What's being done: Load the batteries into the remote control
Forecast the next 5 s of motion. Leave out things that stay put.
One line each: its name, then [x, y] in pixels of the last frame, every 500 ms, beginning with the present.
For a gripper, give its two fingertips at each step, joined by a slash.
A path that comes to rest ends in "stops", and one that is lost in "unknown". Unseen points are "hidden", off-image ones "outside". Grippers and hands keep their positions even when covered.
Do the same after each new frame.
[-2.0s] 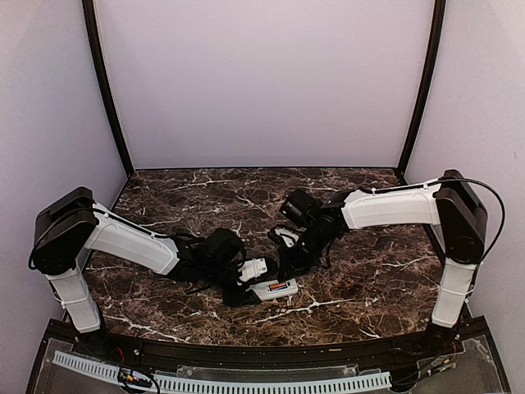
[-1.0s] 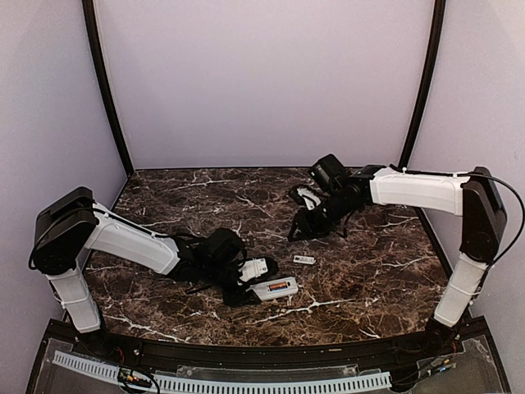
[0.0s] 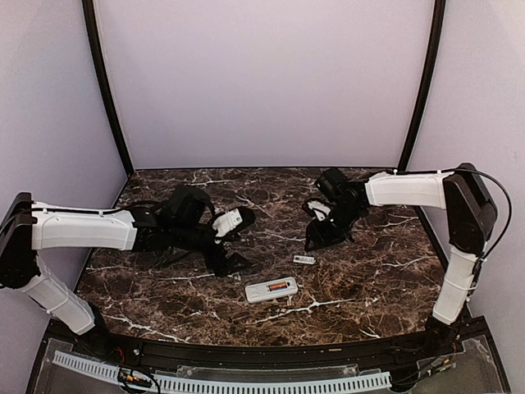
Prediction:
white battery cover: [304, 259] [304, 259] [304, 259] [304, 259] [303, 258] [299, 257] [285, 248] [268, 245] [267, 245] [267, 245] hidden
robot's left gripper: [239, 239]/[250, 266] [232, 225]/[246, 250] [233, 226]/[247, 251] [233, 227]/[247, 251] [233, 227]/[247, 251] [233, 226]/[245, 252] [250, 223]/[252, 253] [259, 230]/[257, 252] [261, 228]/[261, 243] [260, 237]/[260, 238] [259, 242]/[259, 242]
robot's right gripper: [307, 249]/[319, 245] [309, 267]/[315, 250] [313, 266]/[316, 255] [312, 265]/[315, 256] [311, 263]/[312, 258] [307, 264]/[308, 259] [288, 246]/[291, 242] [275, 254]/[278, 250] [272, 255]/[276, 252] [271, 254]/[275, 251] [266, 252]/[274, 244]

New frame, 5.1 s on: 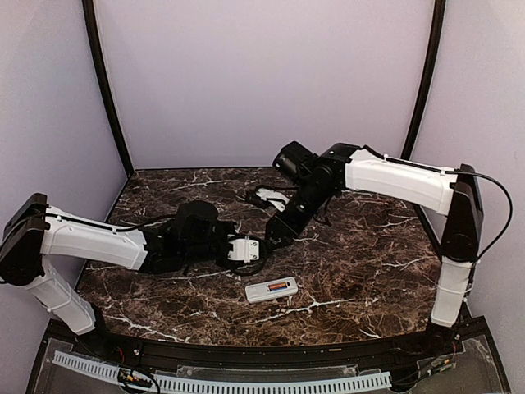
white battery cover: hidden [272, 234] [266, 215] [267, 215] [267, 214] [267, 214] [271, 221] [278, 230] [281, 254] [278, 283] [277, 285]
robot's left gripper: [258, 241]/[258, 242] [266, 242]/[266, 242] [267, 232]/[267, 232] [269, 230]/[270, 230] [269, 230]/[270, 230] [269, 230]/[269, 230] [269, 238]/[273, 239] [261, 242]/[274, 250] [237, 238]/[255, 248] [223, 244]/[244, 253] [222, 242]/[243, 250]
robot's right gripper: [266, 248]/[275, 239] [288, 208]/[296, 193] [283, 208]/[288, 195] [274, 204]/[278, 197] [275, 202]/[275, 202] [273, 202]/[273, 202] [277, 213]/[277, 213] [284, 223]/[284, 223] [291, 247]/[291, 247] [290, 277]/[290, 277] [289, 277]/[289, 277]

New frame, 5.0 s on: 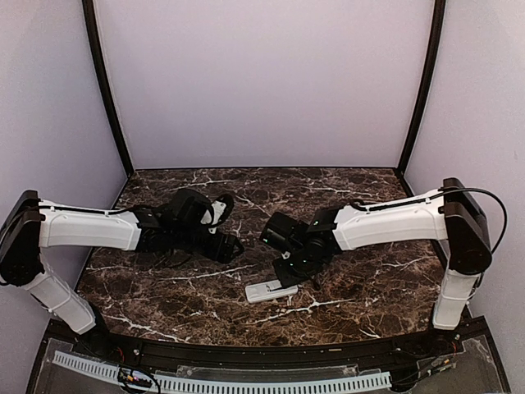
robot's left gripper: [222, 242]/[243, 250] [223, 242]/[243, 250] [223, 243]/[243, 251] [224, 243]/[244, 251] [224, 243]/[244, 251] [224, 242]/[244, 252] [227, 236]/[244, 252] [241, 250]/[253, 269] [244, 247]/[257, 266] stops
robot's right gripper: [289, 277]/[289, 277] [287, 279]/[287, 279] [288, 280]/[288, 280] [290, 279]/[290, 279] [291, 278]/[293, 277] [286, 277]/[296, 274] [290, 252]/[302, 251] [287, 268]/[297, 266] [287, 277]/[294, 274] [288, 279]/[293, 278] [290, 278]/[290, 278]

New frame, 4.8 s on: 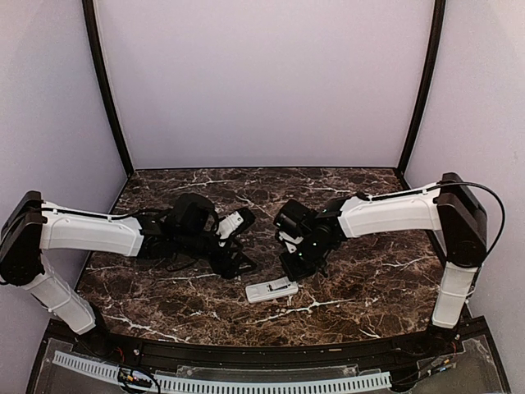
white battery cover: [281, 283] [280, 273] [272, 234] [263, 227] [260, 227] [253, 223] [255, 219] [257, 211] stops
robot's left gripper: [243, 249]/[255, 267] [245, 247]/[257, 264] [257, 237]/[266, 246] [262, 229]/[269, 233] [263, 235]/[264, 235] [250, 229]/[251, 230] [253, 221]/[253, 222] [252, 206]/[252, 206] stops
robot's right gripper: [290, 278]/[290, 278] [289, 268]/[289, 268] [280, 228]/[280, 228] [273, 221]/[273, 221] [271, 222]/[271, 222] [281, 199]/[303, 184] [266, 204]/[281, 189] [265, 234]/[272, 213] [256, 236]/[261, 208] [256, 221]/[259, 208] [256, 218]/[258, 209]

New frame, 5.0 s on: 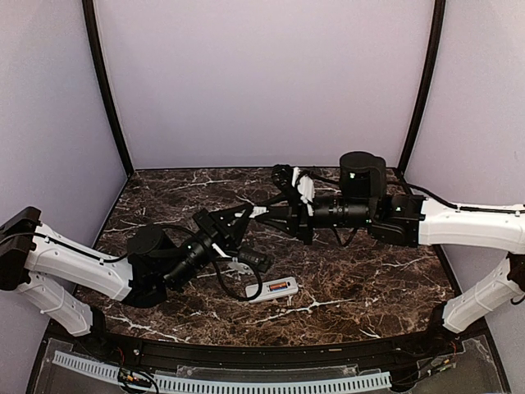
white remote control: [272, 290] [272, 290] [272, 290] [275, 290] [275, 290] [269, 291] [261, 288] [257, 286] stops
white battery cover: [257, 211] [258, 211] [286, 235] [287, 266] [288, 266] [290, 263] [281, 268] [272, 277] [269, 277] [264, 281] [262, 281]
robot's left gripper: [252, 206]/[252, 207] [246, 197]/[254, 217] [247, 226]/[257, 264] [246, 288]/[252, 315] [256, 283]/[259, 308] [254, 284]/[255, 300] [245, 275]/[243, 291] [246, 273]/[242, 298] [232, 253]/[241, 272] [216, 261]/[232, 265] [219, 267]/[234, 270]
robot's right gripper: [256, 218]/[258, 209] [265, 216]/[266, 208] [291, 236]/[292, 229] [293, 268]/[292, 262] [293, 269]/[293, 262] [295, 265]/[294, 258] [285, 272]/[286, 265] [275, 281]/[276, 274] [273, 281]/[274, 275] [267, 285]/[268, 278] [265, 286]/[267, 280]

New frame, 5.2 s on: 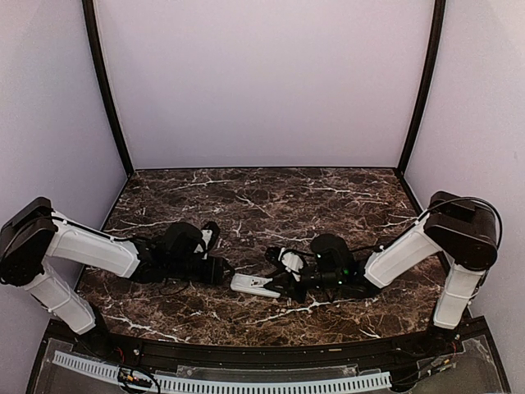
robot's right gripper: [265, 286]/[267, 280] [265, 287]/[267, 281] [266, 286]/[268, 280] [265, 286]/[267, 280] [265, 286]/[267, 280] [264, 289]/[267, 280] [262, 289]/[266, 278] [260, 292]/[265, 276] [256, 252]/[264, 245] [274, 283]/[281, 283] [268, 276]/[268, 276]

